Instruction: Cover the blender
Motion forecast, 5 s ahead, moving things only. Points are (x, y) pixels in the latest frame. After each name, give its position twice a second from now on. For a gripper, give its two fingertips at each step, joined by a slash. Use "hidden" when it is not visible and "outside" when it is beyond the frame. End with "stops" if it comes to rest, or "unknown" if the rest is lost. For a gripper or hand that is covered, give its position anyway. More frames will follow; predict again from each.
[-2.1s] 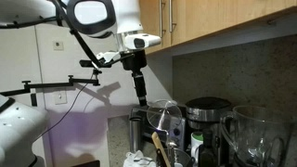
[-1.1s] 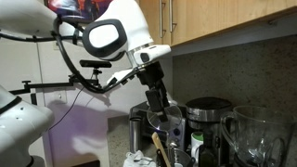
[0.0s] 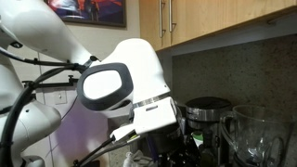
gripper: outside outside outside outside outside outside outside outside outside (242, 141)/(244, 132) (245, 143)/(250, 133)

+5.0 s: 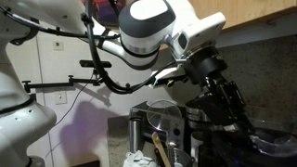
black blender lid: (268, 156) (270, 143) (265, 127) (259, 110) (261, 102) (264, 103) (265, 108) (267, 113) (266, 113) (262, 109) (264, 109)
gripper: (245, 143)/(250, 133) (249, 131)/(250, 122) (243, 103)/(238, 98) (243, 101)/(236, 97) (250, 96)/(242, 92) (253, 95)/(244, 91) (255, 100)/(246, 95) (257, 109)/(248, 103) (256, 108)/(247, 103) (251, 101)/(242, 97) (257, 102)/(247, 97)

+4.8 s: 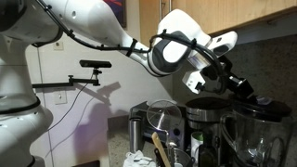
black blender lid: (262, 108) (267, 110) (274, 106) (275, 105) (270, 106) (263, 109) (265, 109) (264, 114) stops
gripper: (253, 101)/(244, 97) (263, 101)/(252, 96) (269, 95)/(258, 91) (269, 98)/(258, 93) (263, 101)/(253, 96) (251, 100)/(242, 95) (256, 102)/(246, 96) (277, 107)/(264, 100) (275, 109)/(258, 99) (257, 99)/(237, 89) (238, 88)/(218, 83)

